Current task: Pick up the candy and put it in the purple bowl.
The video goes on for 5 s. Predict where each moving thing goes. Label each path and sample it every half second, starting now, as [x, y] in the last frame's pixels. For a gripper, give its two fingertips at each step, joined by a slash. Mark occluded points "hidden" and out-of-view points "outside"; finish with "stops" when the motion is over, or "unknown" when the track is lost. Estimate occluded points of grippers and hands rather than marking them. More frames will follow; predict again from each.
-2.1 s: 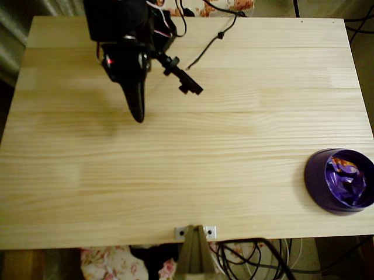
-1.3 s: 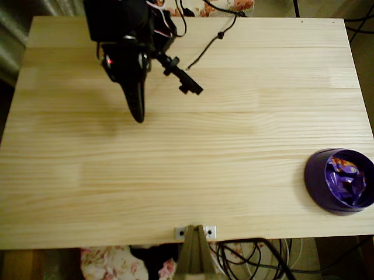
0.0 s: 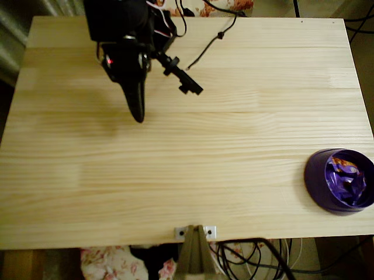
purple and orange wrapped candy: hidden [246, 117] [236, 123] [226, 130] [221, 133] stops
gripper: [142, 123]/[142, 123] [142, 123]/[142, 123] [142, 123]/[142, 123] [142, 123]/[142, 123] [145, 122]/[145, 122] [146, 118]/[146, 118] [159, 94]/[159, 94] [203, 79]/[203, 81] [222, 92]/[223, 97] [224, 100]/[225, 108] [220, 103]/[219, 113]

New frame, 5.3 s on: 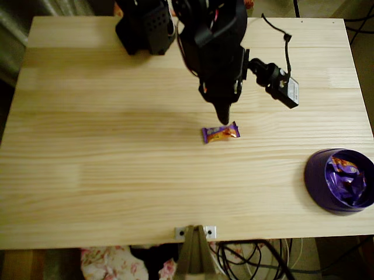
purple and orange wrapped candy: [221, 133] [221, 133] [221, 133] [221, 133] [221, 133] [219, 129] [219, 124] [216, 121] [220, 117] [251, 118] [296, 121]
gripper: [227, 109]/[225, 122] [231, 114]/[229, 128] [223, 121]/[220, 137] [222, 123]/[219, 138] [222, 125]/[219, 140] [222, 124]/[219, 136] [222, 124]/[221, 129] [221, 123]/[221, 126] [226, 120]/[226, 123] [253, 122]/[254, 125] [304, 122]/[306, 125]

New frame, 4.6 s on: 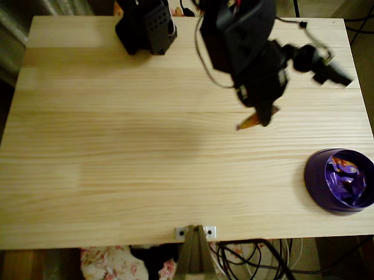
purple and orange wrapped candy: [258, 118] [306, 121] [352, 117] [365, 132] [372, 150] hidden [347, 187] stops
gripper: [263, 122]/[264, 125] [316, 122]/[318, 125] [367, 114]/[371, 116] [361, 133]/[364, 135] outside outside outside [357, 152]/[357, 152] [293, 131]/[293, 131] [129, 65]/[129, 65] [137, 119]/[137, 119]

